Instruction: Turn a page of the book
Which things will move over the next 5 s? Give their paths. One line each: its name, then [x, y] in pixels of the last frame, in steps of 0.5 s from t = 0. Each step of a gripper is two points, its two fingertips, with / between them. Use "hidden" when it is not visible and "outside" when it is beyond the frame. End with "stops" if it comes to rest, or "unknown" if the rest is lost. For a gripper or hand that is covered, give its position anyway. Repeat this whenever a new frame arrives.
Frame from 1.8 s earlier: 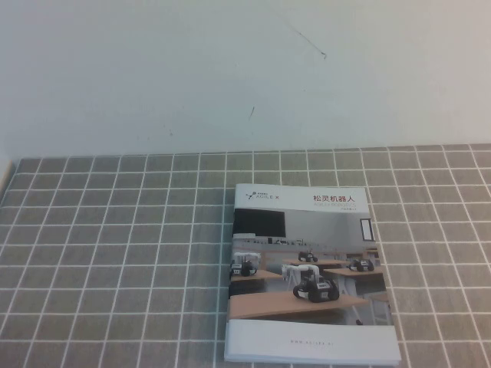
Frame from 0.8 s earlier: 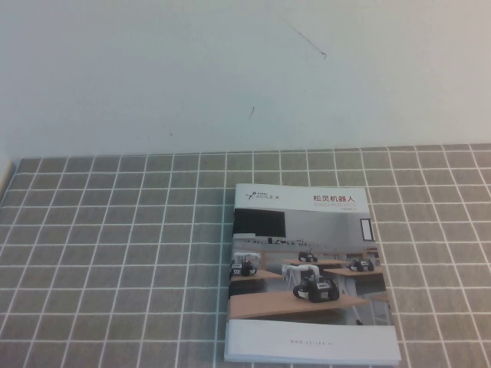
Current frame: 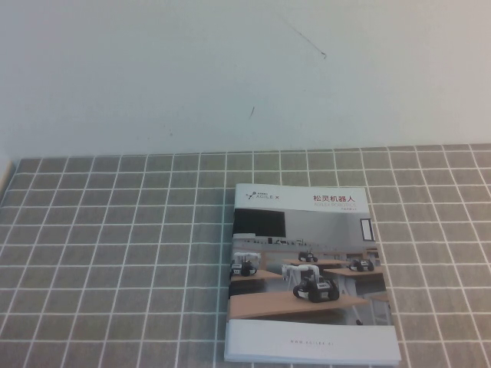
robot's left gripper: outside outside outside outside outside [5, 234]/[5, 234] [194, 252]/[194, 252] [235, 252]/[235, 252] [238, 266]/[238, 266] [238, 271]/[238, 271] [238, 271]/[238, 271]
robot's right gripper: outside outside outside outside outside outside [463, 281]/[463, 281] [400, 265]/[403, 264] [382, 269]/[401, 263] [373, 283]/[392, 280] [364, 288]/[382, 288]

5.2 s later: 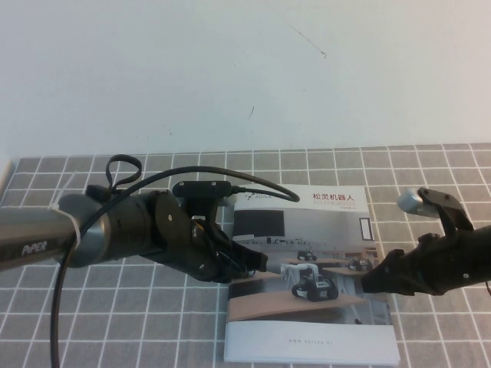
robot catalogue book: [307, 274] [302, 272] [297, 270] [295, 268] [295, 264] [295, 264] [295, 265] [295, 266] [292, 266] [284, 267] [284, 267]
robot's left gripper: [238, 270]/[238, 270] [237, 269]/[237, 269] [237, 269]/[237, 269] [237, 269]/[237, 269] [237, 269]/[237, 269] [237, 268]/[237, 268] [237, 268]/[237, 268] [237, 268]/[237, 268] [238, 254]/[238, 254] [240, 185]/[240, 185] [223, 235]/[223, 235]
robot's right gripper: [362, 286]/[381, 287] [343, 259]/[357, 263] [335, 246]/[347, 250] [329, 235]/[339, 241] [327, 230]/[336, 235] [339, 250]/[351, 254] [350, 262]/[365, 264] [347, 260]/[362, 263] [324, 222]/[332, 229] [323, 220]/[331, 225] [341, 239]/[355, 240]

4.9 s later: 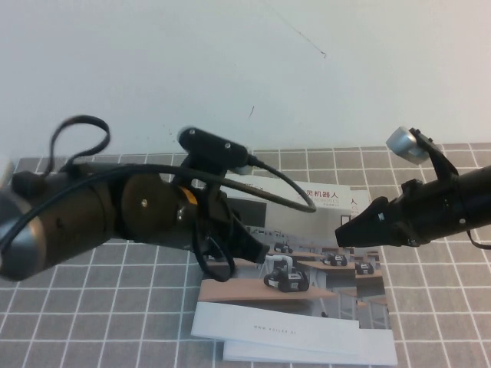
robot catalogue book: [284, 267] [284, 267] [297, 268] [305, 269] [305, 269] [307, 268] [305, 266] [302, 263] [298, 261] [297, 257] [297, 253]
robot's left gripper: [238, 227]/[239, 227] [187, 245]/[187, 245] [223, 272]/[223, 272] [228, 246]/[228, 246] [233, 253]/[233, 253] [234, 252]/[234, 252] [234, 252]/[234, 252] [234, 252]/[234, 252] [234, 252]/[234, 252] [230, 253]/[230, 253] [230, 253]/[230, 253]
robot's right gripper: [339, 238]/[353, 240] [343, 236]/[358, 237] [346, 243]/[361, 243] [370, 247]/[390, 247] [361, 267]/[381, 270] [360, 261]/[379, 264] [364, 266]/[383, 268] [363, 268]/[382, 270] [357, 268]/[375, 270] [324, 218]/[335, 225] [324, 198]/[334, 205]

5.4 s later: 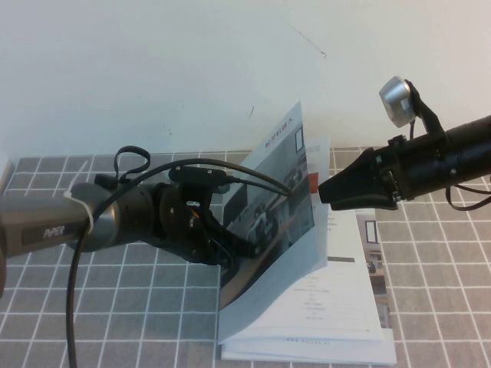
robot catalogue book: [297, 249] [297, 250] [298, 250] [298, 251] [298, 251] [298, 251] [296, 252] [294, 255] [290, 257] [285, 253] [254, 242]
robot's left gripper: [230, 253]/[230, 253] [230, 252]/[231, 252] [231, 251]/[231, 251] [231, 249]/[231, 249] [226, 187]/[226, 187] [276, 274]/[276, 274] [366, 325]/[367, 325] [310, 254]/[310, 254] [282, 232]/[282, 232] [274, 222]/[274, 222] [246, 210]/[246, 210]
robot's right gripper: [322, 195]/[330, 202] [313, 170]/[319, 180] [309, 183]/[316, 191] [292, 172]/[297, 181] [291, 170]/[297, 180] [291, 169]/[296, 177] [289, 157]/[293, 167] [279, 161]/[283, 170] [288, 142]/[292, 143] [345, 209]/[346, 209] [308, 272]/[308, 272]

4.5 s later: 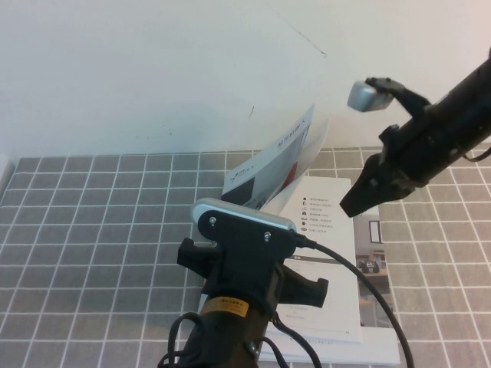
robot catalogue book: [285, 253] [254, 242] [226, 234] [216, 233] [216, 234] [216, 236] [228, 245] [240, 253] [252, 261] [251, 255] [251, 258]
robot's left gripper: [274, 222]/[274, 222] [246, 210]/[246, 210] [178, 226]/[178, 226] [157, 259]/[157, 259] [164, 264]/[164, 264] [193, 252]/[194, 252] [184, 234]/[184, 234] [190, 259]/[190, 258] [192, 259]/[192, 259] [182, 162]/[182, 162] [155, 204]/[155, 204]
robot's right gripper: [345, 209]/[346, 209] [308, 272]/[308, 272] [314, 279]/[314, 279] [340, 290]/[340, 290] [374, 284]/[374, 284] [336, 219]/[336, 219] [287, 279]/[287, 279] [346, 281]/[346, 281] [328, 282]/[328, 282] [345, 171]/[345, 171] outside

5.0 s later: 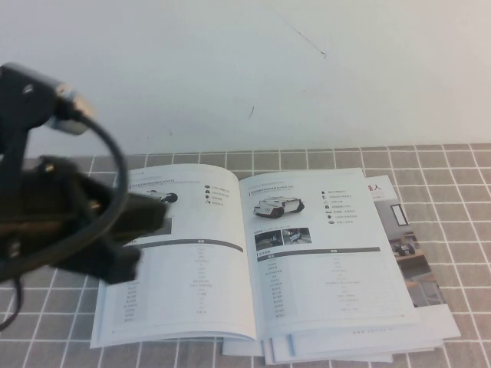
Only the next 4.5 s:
robot's left gripper: [155, 204]/[155, 204] outside outside outside outside outside outside stops

